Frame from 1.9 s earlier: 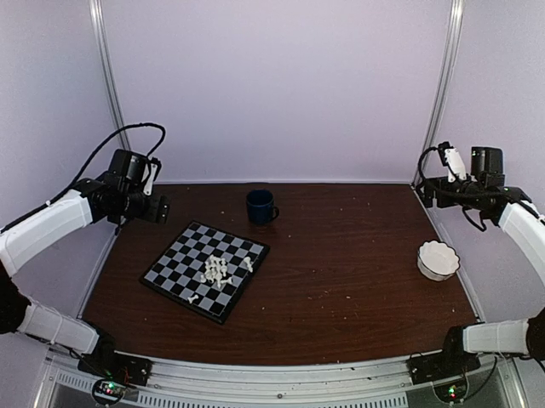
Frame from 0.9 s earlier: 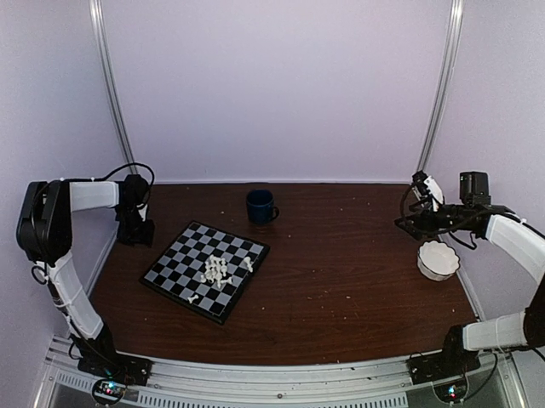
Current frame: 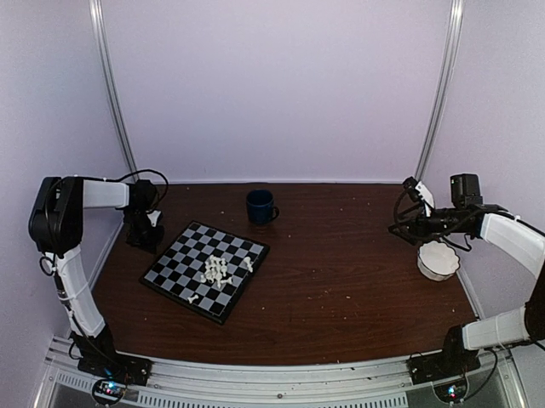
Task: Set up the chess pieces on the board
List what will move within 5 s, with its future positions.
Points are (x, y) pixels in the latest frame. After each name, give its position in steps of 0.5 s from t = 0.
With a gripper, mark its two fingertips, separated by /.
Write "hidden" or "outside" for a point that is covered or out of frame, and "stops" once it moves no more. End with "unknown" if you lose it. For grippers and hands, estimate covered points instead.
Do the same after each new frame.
black and grey chessboard: (206, 270) (215, 275) (244, 279) (271, 281) (283, 281) (283, 281) (283, 281) (283, 282) (282, 287) (294, 292) (307, 297)
short white chess piece: (192, 298) (203, 298) (243, 300) (282, 303) (313, 303) (329, 298) hidden hidden (333, 277) hidden hidden
tall white chess king: (248, 263) (253, 266) (281, 269) (306, 268) (317, 261) (316, 258) (317, 254) (316, 256) (311, 256) (308, 255) (304, 254)
white chess pawn: (204, 278) (215, 283) (253, 287) (285, 289) (298, 286) (298, 286) (298, 286) (299, 287) (304, 287) (317, 285) (330, 284)
pile of white chess pieces: (216, 271) (227, 274) (262, 276) (291, 276) (302, 273) (302, 274) (302, 274) (302, 274) (302, 275) (310, 275) (318, 275)
robot's left gripper: (156, 252)/(156, 252) (167, 263)/(167, 263) (187, 283)/(187, 283) (218, 301)/(218, 301) (239, 274)/(239, 274) (235, 238)/(235, 238) (237, 240)/(237, 240) (238, 246)/(238, 246) (229, 259)/(229, 259) (230, 281)/(230, 281) (248, 304)/(248, 304)
robot's right gripper: (389, 228)/(398, 216) (387, 228)/(395, 215) (382, 232)/(390, 221) (376, 237)/(383, 227) (375, 244)/(382, 230) (361, 286)/(361, 279) (352, 314)/(351, 309) (350, 312)/(349, 308) (350, 308)/(349, 304) (355, 297)/(354, 293) (367, 285)/(368, 280)

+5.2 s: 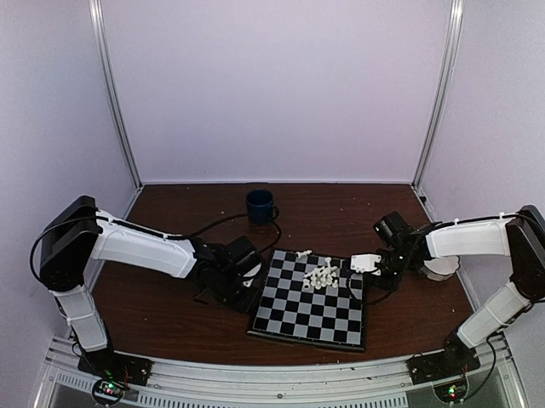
short white chess piece: hidden hidden (352, 258) (352, 258) (352, 258) (352, 258) (352, 258) (348, 251) (343, 252) (338, 260) hidden
robot's left gripper: (252, 309)/(252, 309) (263, 324)/(263, 324) (246, 317)/(255, 323) (255, 298)/(275, 314) (255, 298)/(275, 313) (252, 303)/(271, 316) (255, 302)/(274, 316) (255, 290)/(276, 303) (289, 271)/(310, 276) (325, 271)/(341, 270) (327, 269)/(339, 264)
robot's right gripper: (369, 284)/(369, 279) (371, 283)/(371, 278) (381, 249)/(384, 232) (365, 252)/(359, 232) (361, 264)/(352, 250) (359, 263)/(352, 253) (358, 263)/(355, 258) (356, 261)/(355, 257) (348, 261)/(348, 257) (342, 263)/(342, 258) (341, 263)/(341, 258)

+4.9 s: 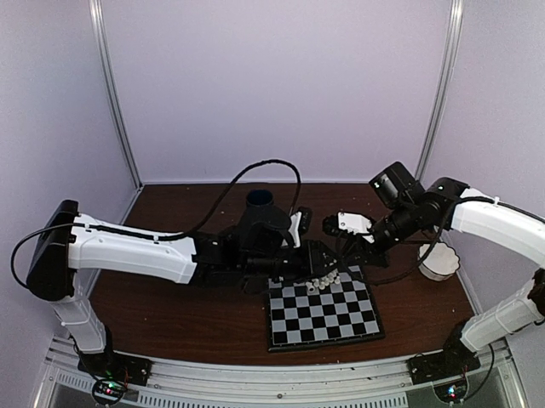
short white chess piece: hidden hidden hidden (337, 265) hidden (281, 331) (281, 333) stops
robot's left gripper: (329, 265)/(341, 260) (333, 266)/(343, 260) (336, 260)/(342, 256) (336, 259)/(338, 258) (306, 270)/(309, 271) (286, 325)/(288, 328) (286, 329)/(288, 332) (283, 335)/(285, 338) (283, 334)/(285, 337) (278, 328)/(288, 340) (275, 243)/(291, 253)
robot's right gripper: (341, 264)/(341, 259) (341, 263)/(341, 257) (341, 264)/(341, 259) (340, 268)/(340, 256) (377, 249)/(382, 232) (379, 259)/(385, 243) stops

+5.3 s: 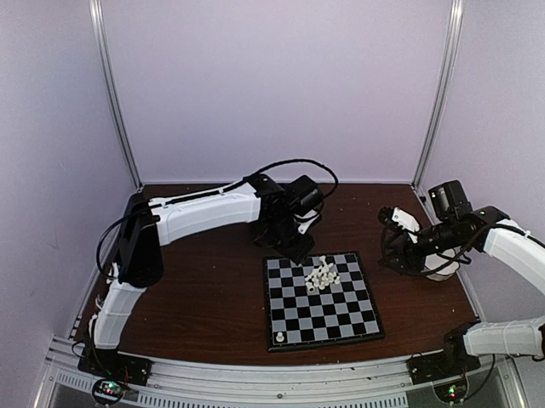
tall white chess king: (301, 263) (301, 263) hidden hidden hidden (311, 245) (319, 249) (320, 254) (319, 255) (328, 266) (333, 301)
robot's left gripper: (289, 252)/(304, 261) (290, 256)/(303, 263) (293, 265)/(303, 270) (297, 266)/(301, 268) (287, 253)/(292, 256) (307, 262)/(311, 266) (315, 258)/(319, 263) (317, 258)/(321, 263) (316, 257)/(320, 261) (309, 251)/(321, 264) (237, 246)/(257, 261)
robot's right gripper: (380, 263)/(385, 246) (380, 263)/(385, 246) (380, 264)/(385, 247) (380, 264)/(385, 247) (380, 249)/(385, 233) (352, 238)/(351, 228) (332, 242)/(331, 237) (323, 247)/(322, 244) (322, 249)/(321, 247) (328, 253)/(328, 251) (340, 314)/(339, 311)

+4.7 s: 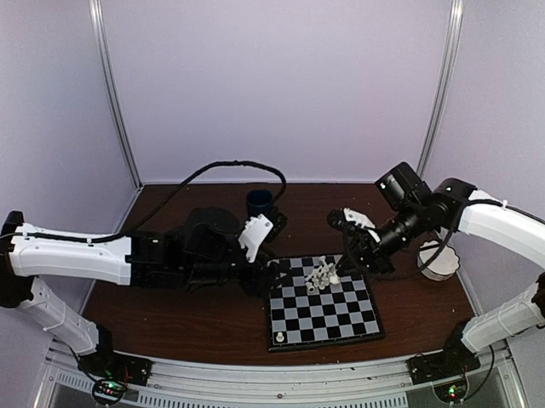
tall white chess king: (336, 276) (330, 323) (332, 327) stops
robot's left gripper: (275, 256)/(292, 273) (224, 237)/(245, 250) (225, 243)/(246, 256) (227, 246)/(248, 259) (227, 246)/(248, 259) (227, 247)/(249, 260) (229, 248)/(250, 262) (283, 244)/(301, 256) (275, 258)/(294, 262) (269, 268)/(287, 272) (262, 267)/(280, 270)
robot's right gripper: (338, 274)/(338, 271) (331, 324)/(330, 321) (333, 328)/(331, 324) (332, 328)/(331, 324) (332, 329)/(331, 325) (333, 331)/(331, 327) (337, 300)/(334, 283) (355, 258)/(357, 248) (344, 269)/(348, 260) (339, 279)/(342, 270) (338, 281)/(340, 276)

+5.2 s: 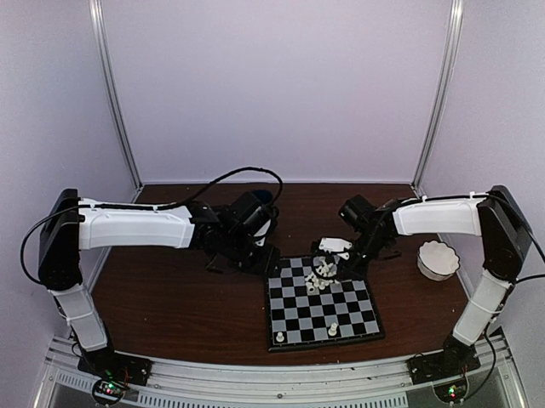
white chess pawn: (336, 280) (350, 273) (368, 297) (368, 309) (368, 314) stops
robot's left gripper: (262, 268)/(280, 271) (262, 268)/(280, 271) (261, 268)/(279, 270) (259, 265)/(277, 268) (258, 266)/(276, 269) (258, 267)/(276, 270) (258, 267)/(276, 271) (245, 264)/(264, 268) (238, 265)/(257, 270) stops
robot's right gripper: (338, 279)/(339, 277) (351, 271)/(351, 269) (373, 299)/(373, 298) (370, 308)/(370, 307) (369, 313)/(369, 311) (369, 316)/(369, 309) (362, 286)/(362, 276) (326, 281)/(325, 272) (320, 287)/(319, 278) (321, 286)/(321, 281) (323, 280)/(323, 278)

